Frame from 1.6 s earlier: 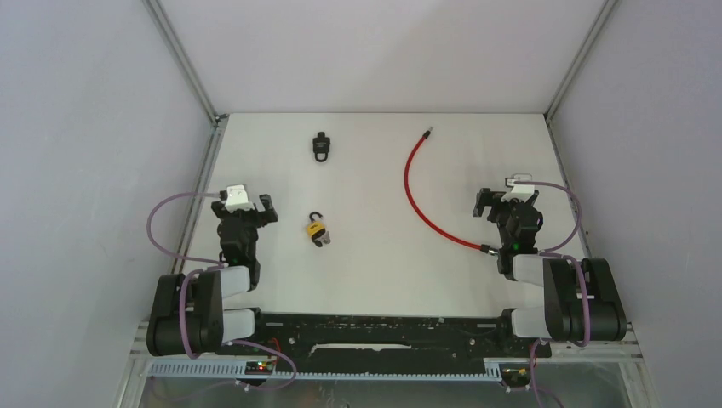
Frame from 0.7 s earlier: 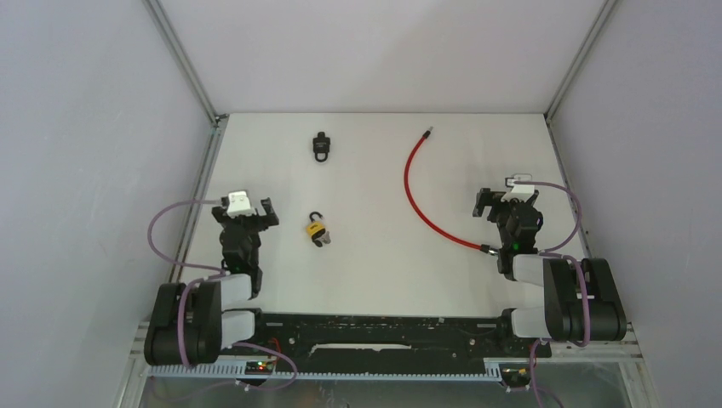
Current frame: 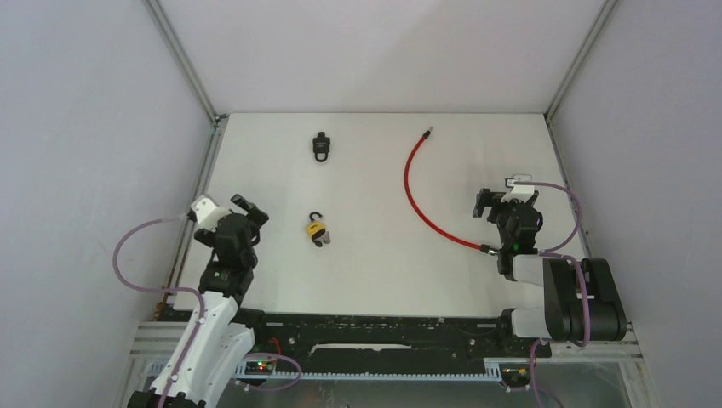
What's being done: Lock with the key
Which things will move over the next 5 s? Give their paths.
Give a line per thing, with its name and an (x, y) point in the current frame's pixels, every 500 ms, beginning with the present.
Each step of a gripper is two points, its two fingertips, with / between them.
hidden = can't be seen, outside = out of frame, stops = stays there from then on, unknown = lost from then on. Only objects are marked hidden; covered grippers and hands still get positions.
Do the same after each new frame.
yellow padlock with keys: (317, 229) (317, 229) (317, 229) (317, 229) (317, 229) (317, 229) (315, 230) (314, 229) (314, 218) (316, 207) (332, 211)
robot's left gripper: (227, 228)/(250, 205) (240, 222)/(265, 200) (276, 217)/(305, 206) (299, 226)/(327, 215) (307, 233)/(332, 221) (305, 238)/(324, 228) (302, 236)/(322, 226) (306, 232)/(319, 225) (307, 220)/(320, 214) (303, 207)/(315, 201) (325, 214)/(334, 210)
robot's right gripper: (480, 193)/(512, 194) (487, 171)/(520, 179) (501, 193)/(532, 209) (493, 209)/(523, 224) (487, 213)/(516, 227) (485, 215)/(514, 228) (484, 216)/(512, 229) (484, 215)/(511, 228) (477, 206)/(501, 221) (400, 214)/(425, 210) (356, 232)/(379, 219)

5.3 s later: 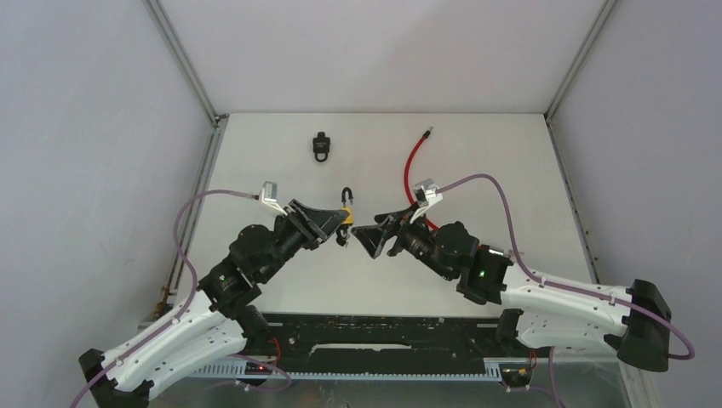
yellow padlock with keys: (346, 215) (356, 212) (361, 210) (362, 209) (371, 206) (390, 203) (381, 234) (375, 246) (374, 247) (371, 244) (369, 242)
robot's left gripper: (339, 215)/(346, 211) (350, 214)/(356, 209) (355, 214)/(360, 209) (357, 213)/(361, 207) (355, 214)/(360, 208) (341, 214)/(349, 212) (366, 219)/(372, 227) (364, 222)/(367, 227) (364, 224)/(364, 224) stops
robot's right gripper: (353, 228)/(375, 217) (350, 228)/(369, 218) (349, 223)/(368, 215) (351, 219)/(362, 213) (361, 216)/(367, 213) (386, 213)/(392, 209) (379, 249)/(381, 243) (375, 257)/(376, 251) (375, 259)/(376, 252) (371, 255)/(373, 247) (367, 251)/(371, 238)

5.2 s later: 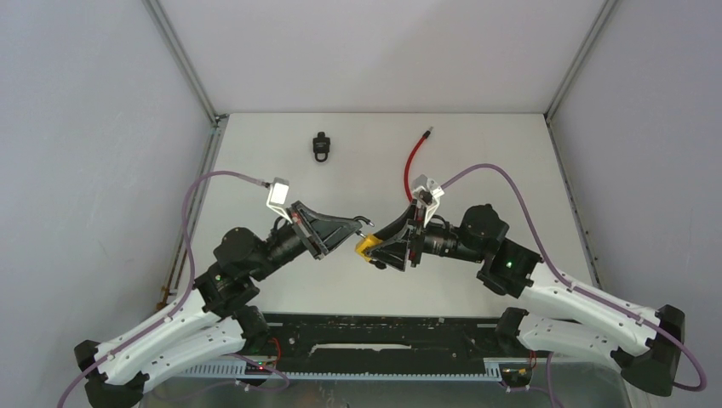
yellow padlock with keys: (369, 242) (366, 239) (371, 236) (382, 238) (381, 254) (381, 259) (381, 261) (382, 264) stops
robot's left gripper: (359, 221)/(359, 221) (355, 218)/(355, 218) (345, 214)/(350, 216) (317, 204)/(325, 210) (367, 227)/(369, 231) (375, 244)/(375, 245) (375, 246)/(375, 246) (373, 242)/(373, 242) (374, 241)/(374, 241) (377, 250)/(377, 250) (343, 223)/(355, 238)
robot's right gripper: (365, 250)/(370, 238) (361, 248)/(365, 238) (365, 244)/(369, 236) (380, 247)/(384, 240) (379, 265)/(382, 256) (379, 266)/(381, 257) (379, 268)/(381, 259) (380, 273)/(381, 264) (382, 274)/(383, 264) (385, 271)/(386, 261) (387, 268)/(388, 258)

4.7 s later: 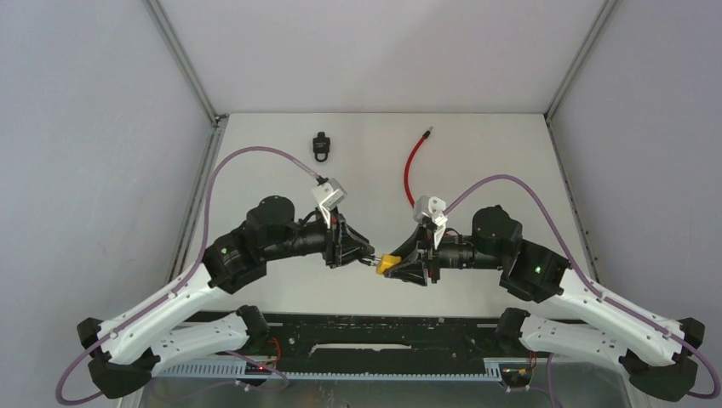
robot's left gripper: (369, 242)/(373, 248) (335, 222)/(348, 246) (352, 241)/(356, 274) (366, 255)/(366, 276) (367, 262)/(367, 273) (368, 267)/(368, 269) (370, 265)/(370, 266) (372, 262)/(372, 263) (374, 257)/(374, 259) (378, 257)/(379, 258) (383, 258)/(383, 260)
robot's right gripper: (385, 269)/(387, 259) (387, 270)/(389, 260) (383, 276)/(383, 265) (382, 277)/(382, 267) (382, 275)/(383, 265) (382, 275)/(383, 264) (383, 272)/(384, 261) (379, 274)/(381, 264) (382, 267)/(383, 257) (391, 260)/(393, 250) (397, 257)/(399, 247)

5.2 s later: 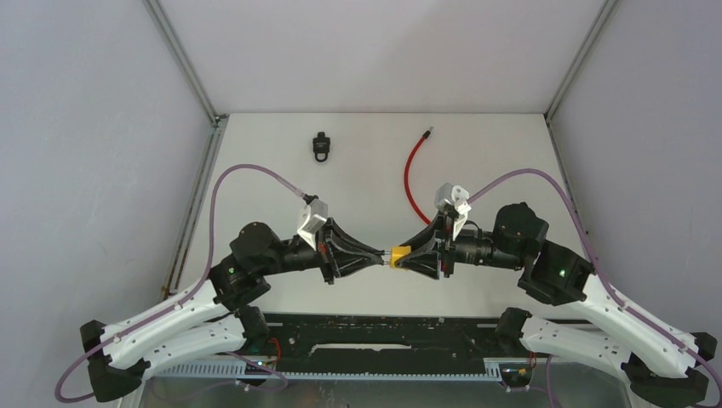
yellow padlock with keys: (397, 257) (388, 279) (385, 274) (381, 267) (378, 264) (375, 262) (373, 258) (377, 249) (382, 256) (382, 263) (383, 262)
robot's left gripper: (381, 257)/(381, 258) (377, 271)/(378, 272) (367, 263)/(367, 264) (366, 259)/(366, 261) (363, 258)/(363, 260) (359, 256)/(359, 257) (357, 253)/(358, 255) (353, 236)/(354, 274) (353, 241)/(356, 274) (368, 258)/(369, 271) (369, 265)/(369, 266)
robot's right gripper: (397, 256)/(399, 246) (403, 253)/(410, 225) (396, 271)/(400, 238) (386, 279)/(386, 243) (380, 276)/(382, 243) (376, 274)/(377, 245) (375, 268)/(375, 254) (380, 260)/(382, 248) (389, 265)/(390, 253) stops

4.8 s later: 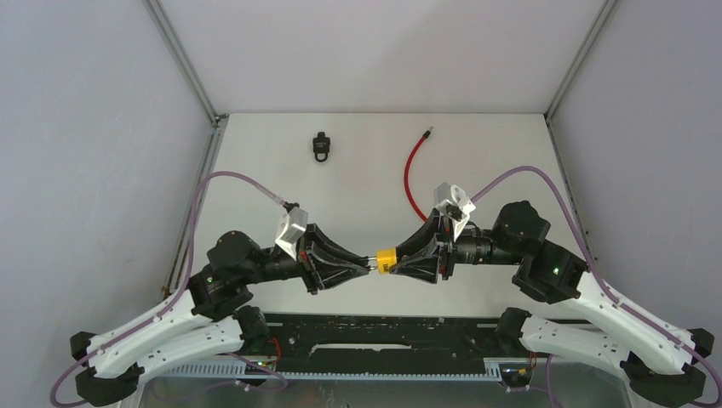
yellow padlock with keys: (382, 263) (385, 260) (384, 258) (381, 255) (379, 253) (380, 250) (374, 261) (382, 256) (395, 251) (398, 240) (398, 241)
robot's left gripper: (369, 263)/(369, 269) (371, 264)/(371, 264) (372, 263)/(372, 263) (371, 263)/(371, 263) (369, 259)/(369, 259) (371, 252)/(371, 252) (381, 249)/(381, 249) (382, 244)/(382, 244) (382, 247)/(382, 247) (385, 252)/(385, 252) (385, 262)/(388, 283)
robot's right gripper: (390, 264)/(390, 252) (393, 262)/(394, 250) (389, 262)/(390, 249) (381, 259)/(382, 247) (377, 258)/(379, 246) (376, 256)/(379, 244) (367, 273)/(369, 262) (379, 264)/(381, 254) (398, 253)/(400, 243) (403, 245)/(406, 236) (405, 235)/(408, 225)

